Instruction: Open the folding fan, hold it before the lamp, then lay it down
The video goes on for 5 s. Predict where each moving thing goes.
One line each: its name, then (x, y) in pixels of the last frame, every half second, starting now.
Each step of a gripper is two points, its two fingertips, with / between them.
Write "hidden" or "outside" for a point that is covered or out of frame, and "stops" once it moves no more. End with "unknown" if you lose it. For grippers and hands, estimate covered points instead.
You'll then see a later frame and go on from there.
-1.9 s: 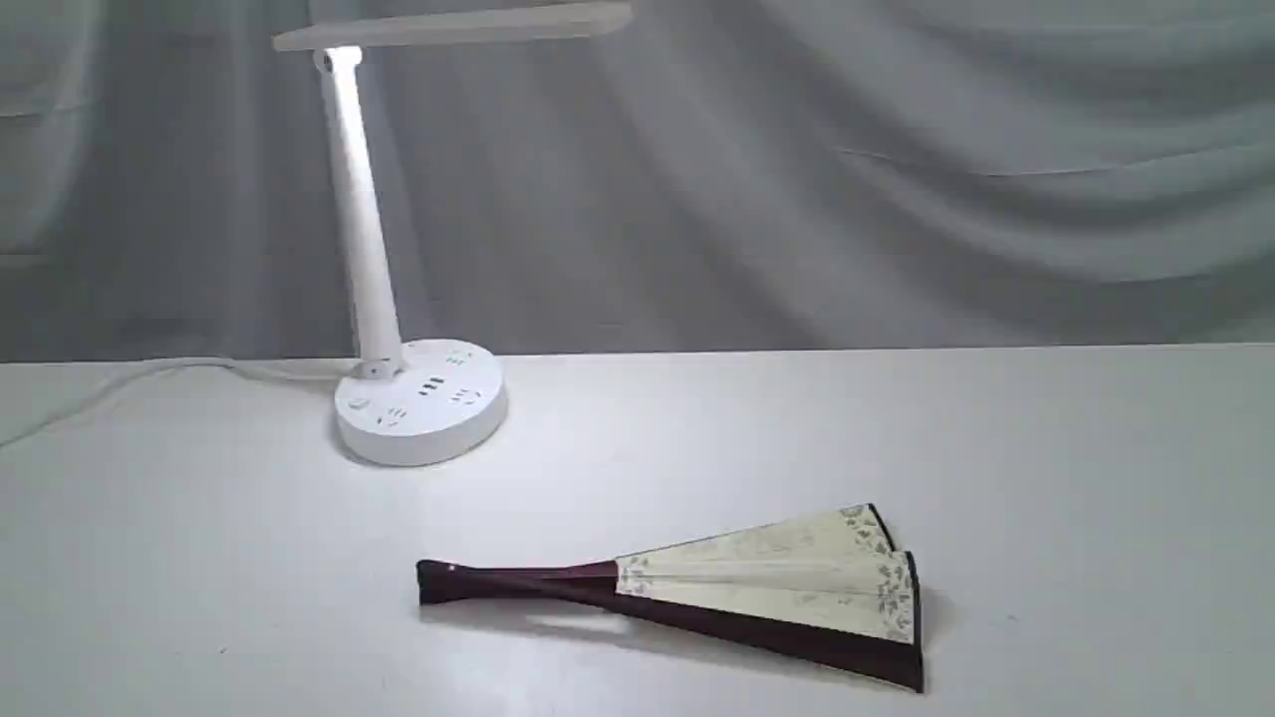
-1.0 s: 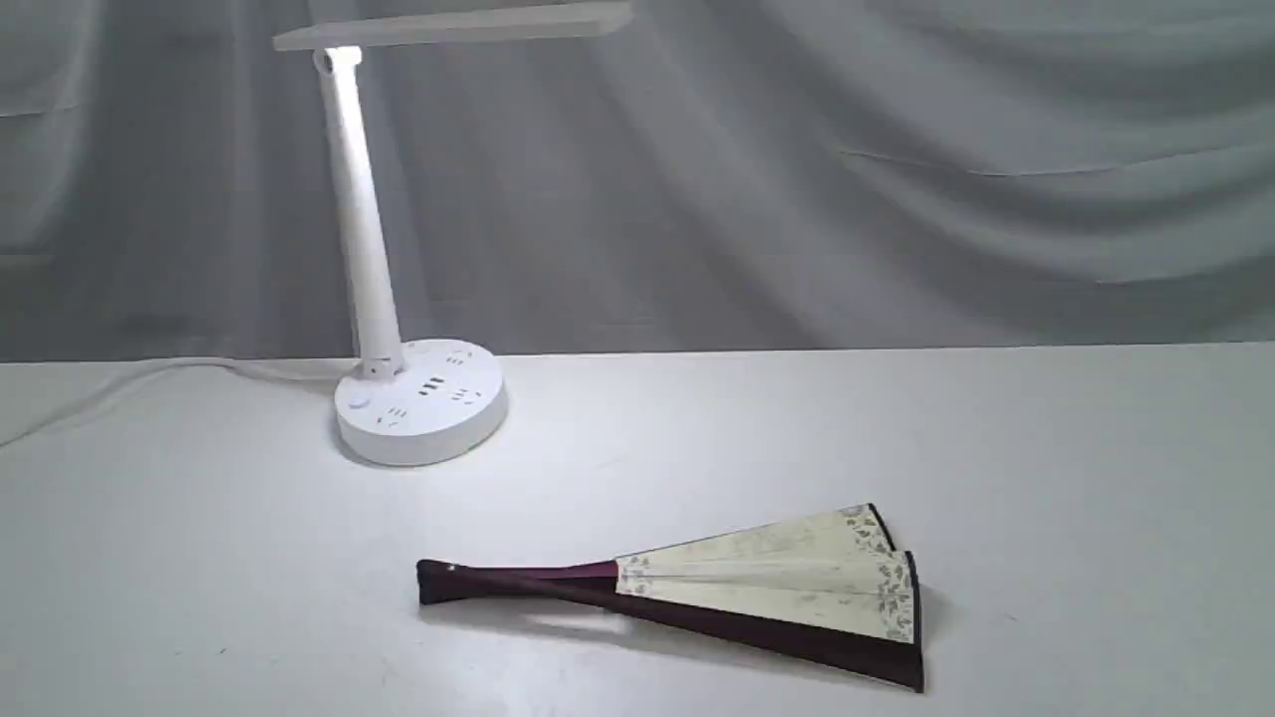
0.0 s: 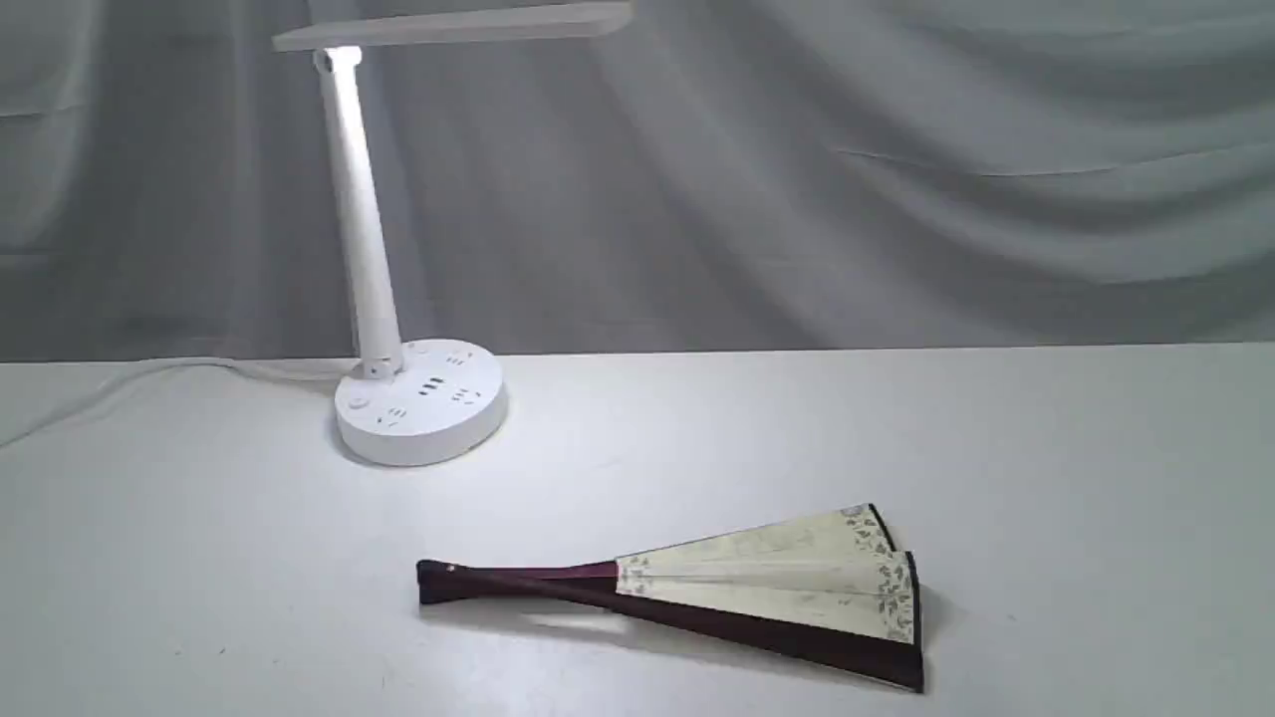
robot's left gripper: outside outside outside/(19, 633) (48, 616)/(116, 618) (177, 543)/(250, 549) (358, 495)/(420, 501) (431, 526)/(490, 525) (435, 507)/(494, 504) (450, 503)/(484, 500) (474, 527)/(505, 526) (479, 548)/(510, 546)
robot's right gripper: outside outside outside outside outside outside outside (1139, 589)/(1162, 592) (916, 531)/(916, 531) (830, 565)/(830, 565) (829, 615)/(829, 615)

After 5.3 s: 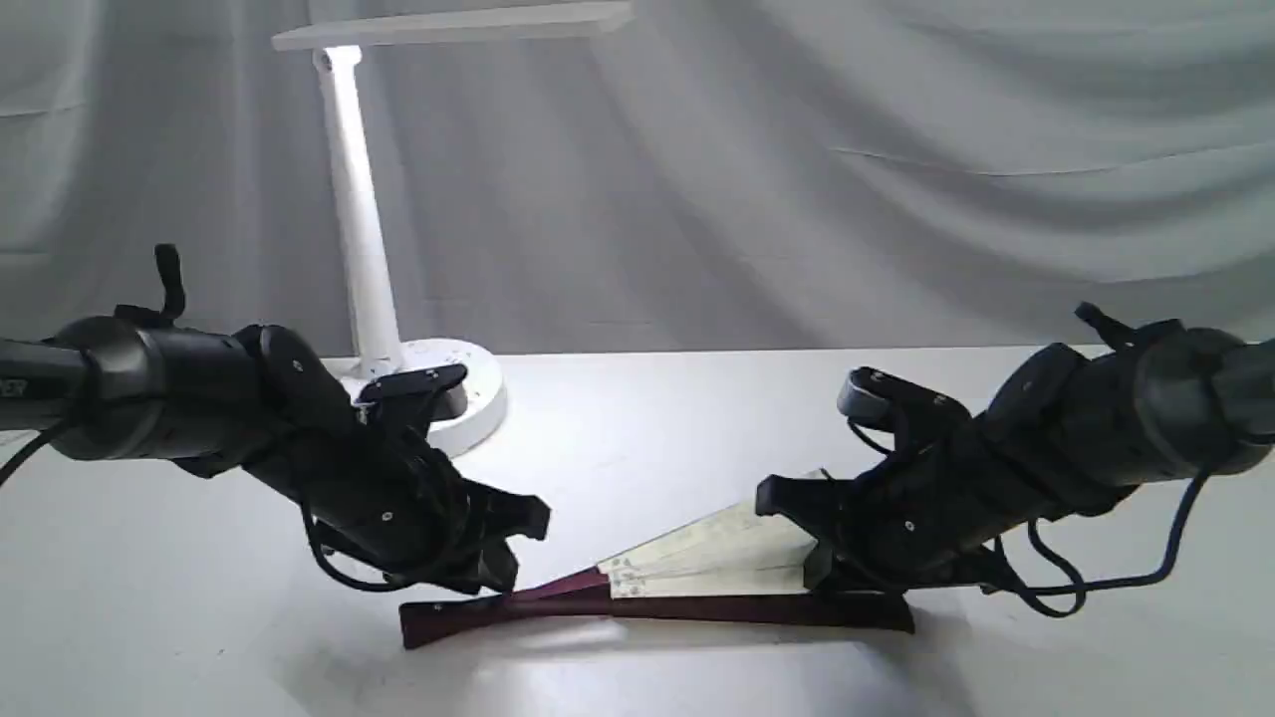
paper folding fan: (707, 574) (683, 546) stops
robot's left gripper: (486, 578)/(517, 576) (527, 621)/(558, 612) (583, 644)/(614, 636) (551, 617)/(583, 610) (355, 593)/(392, 592) (315, 651)/(354, 652) (302, 689)/(342, 690) stops
robot's right gripper: (814, 584)/(814, 584) (774, 515)/(774, 515) (744, 456)/(744, 456) (741, 427)/(741, 427) (757, 501)/(757, 501) (719, 598)/(737, 607) (698, 546)/(746, 600) (670, 585)/(715, 641) (650, 563)/(692, 619) (644, 578)/(682, 638) (636, 560)/(672, 619)

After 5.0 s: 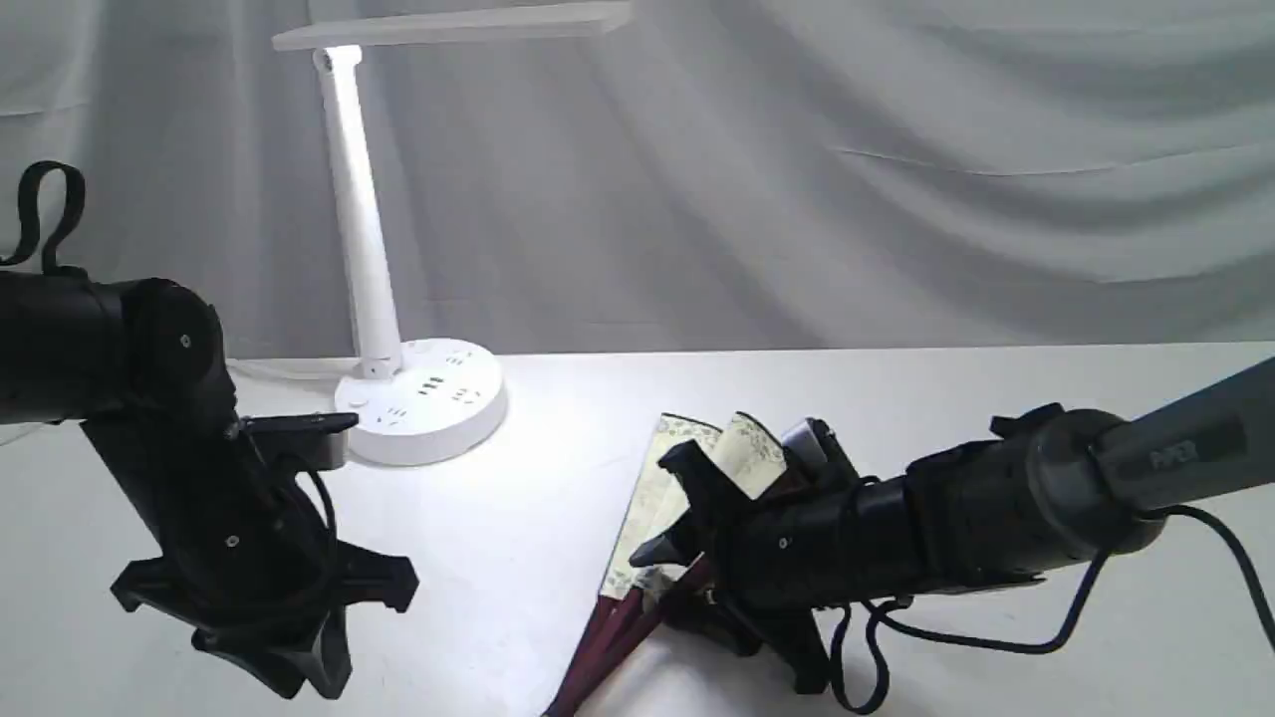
paper folding fan: (681, 538) (653, 538) (635, 532) (663, 506) (733, 519) (741, 494) stops
robot's left gripper: (305, 683)/(345, 683) (305, 682)/(345, 683) (299, 682)/(338, 684) (342, 657)/(377, 663) (462, 611)/(469, 616) (531, 507)/(532, 507) (481, 474)/(481, 474) (482, 440)/(482, 440) (528, 416)/(529, 416) (513, 498)/(553, 488) (570, 566)/(611, 515)
robot's right gripper: (636, 560)/(672, 619) (638, 588)/(646, 599) (618, 557)/(622, 565) (673, 531)/(676, 539) (757, 562)/(760, 571) (773, 540)/(777, 548) stops

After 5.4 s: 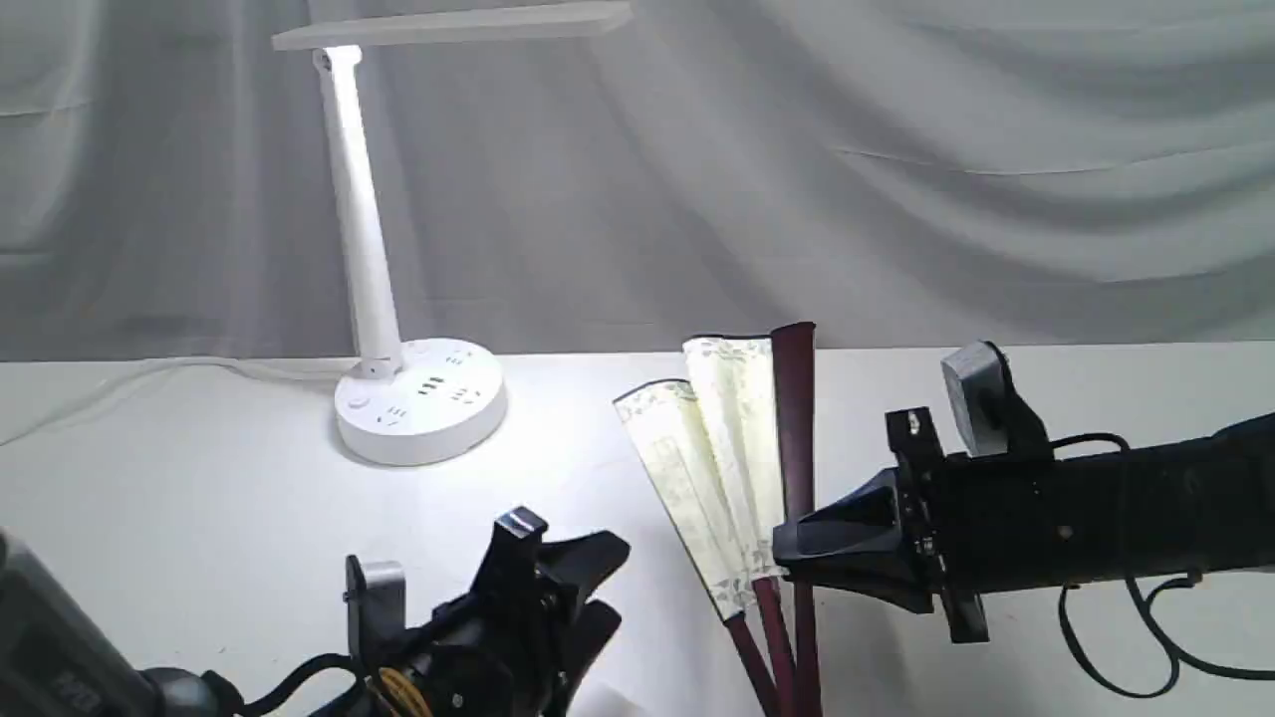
paper folding fan: (737, 502) (736, 507) (739, 502) (732, 494) (708, 492) (703, 483) (705, 468) (719, 449) (746, 414) (776, 375) (802, 343)
robot's left gripper: (616, 610)/(623, 542) (636, 539)/(638, 475) (660, 489)/(660, 428) (671, 515)/(674, 453) (679, 503)/(680, 469) (674, 475)/(674, 471) (666, 447)/(666, 444) (653, 416)/(652, 414) (637, 393)/(636, 390) (612, 337)/(612, 335) (581, 356)/(581, 353)
robot's right gripper: (774, 550)/(778, 557) (776, 559)/(779, 567) (775, 556)/(779, 564) (765, 547)/(769, 554) (742, 546)/(745, 554) (741, 533)/(744, 541) (738, 497)/(741, 505) (769, 463)/(771, 471) (852, 421)/(853, 430) (940, 390)/(941, 399) (1001, 375)/(1001, 385)

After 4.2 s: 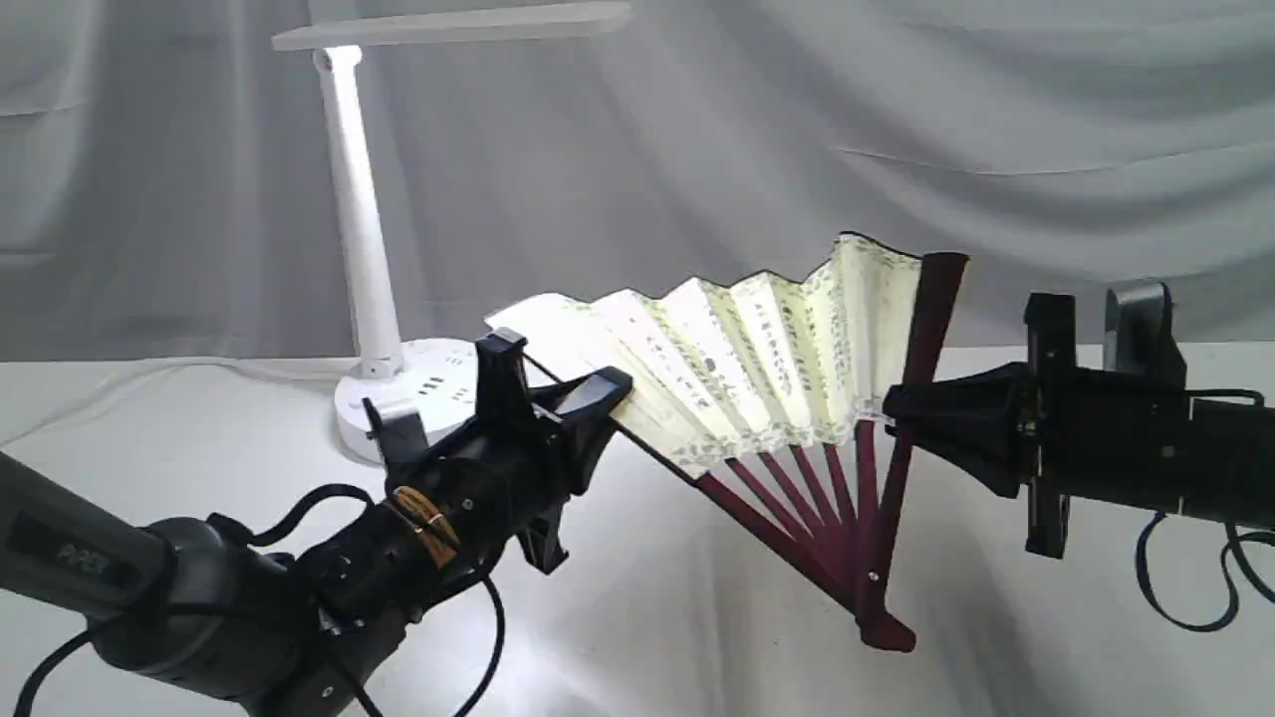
paper folding fan: (761, 394) (786, 362) (813, 335) (821, 341) (823, 345) (811, 337) (699, 333) (608, 269) (547, 217) (538, 190) (536, 170)
robot's left gripper: (627, 385)/(626, 382) (608, 329)/(607, 326) (584, 358)/(583, 356) (561, 403)/(560, 400) (555, 410)/(555, 407) (536, 399)/(535, 396) (421, 389)/(420, 385) (313, 333)/(312, 330) (246, 279)/(244, 275) (232, 255)/(230, 251) (232, 260)/(229, 255)
robot's right gripper: (887, 407)/(888, 416) (962, 380)/(962, 390) (1023, 372)/(1023, 383) (1078, 373)/(1077, 383) (1085, 381)/(1084, 392) (1071, 375)/(1070, 385) (958, 372)/(957, 383) (855, 301)/(856, 312) (807, 244)/(807, 255) (814, 190)/(815, 201) (813, 180)/(813, 192)

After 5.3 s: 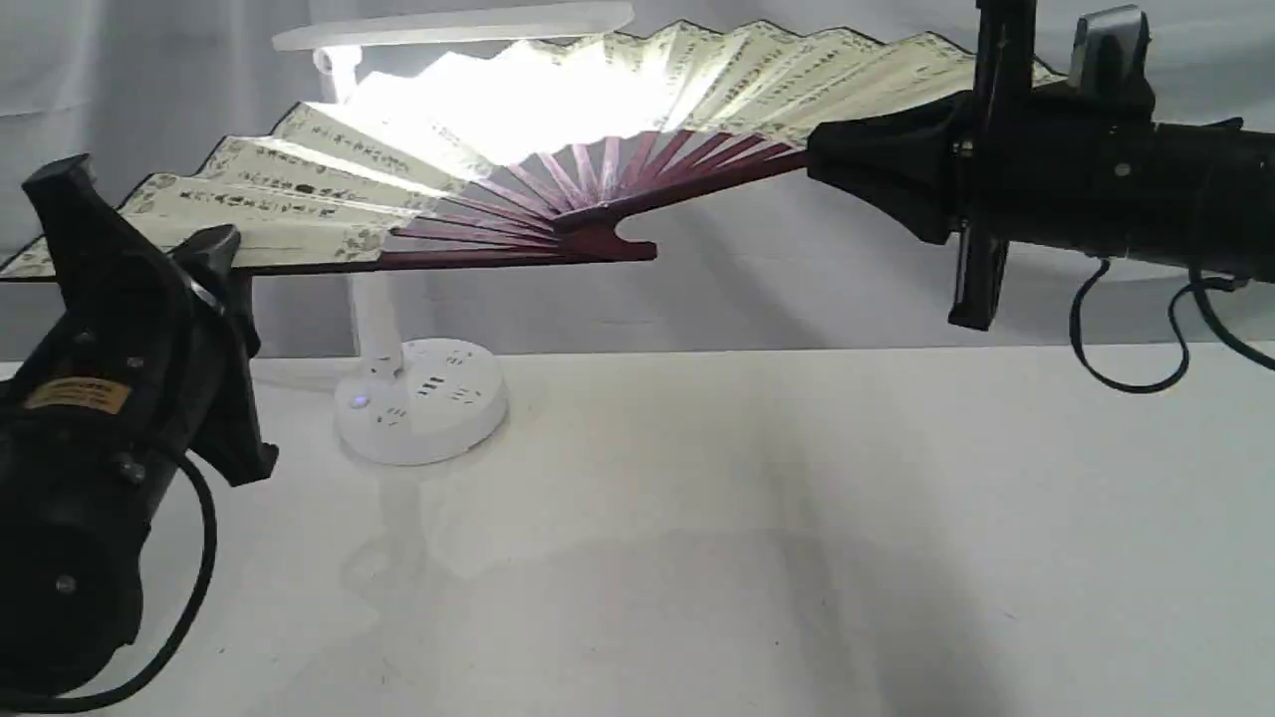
paper folding fan: (534, 149) (534, 147) (534, 147) (534, 147) (540, 159) (548, 174) (556, 188) (574, 317) (701, 424) (833, 436) (853, 464)
robot's left gripper: (223, 245)/(220, 240) (224, 243)/(221, 239) (224, 243)/(221, 239) (224, 243)/(221, 239) (224, 243)/(221, 239) (224, 243)/(221, 239) (253, 288)/(251, 283) (293, 371)/(292, 367) (421, 474)/(420, 470) (555, 477)/(554, 474) (591, 490)/(590, 486)
robot's right gripper: (820, 144)/(821, 156) (822, 140)/(822, 153) (822, 140)/(822, 153) (822, 140)/(822, 153) (822, 140)/(822, 153) (822, 140)/(823, 153) (825, 160)/(826, 172) (821, 310)/(822, 322) (936, 427)/(937, 438) (1054, 448)/(1055, 459) (1082, 480)/(1083, 490)

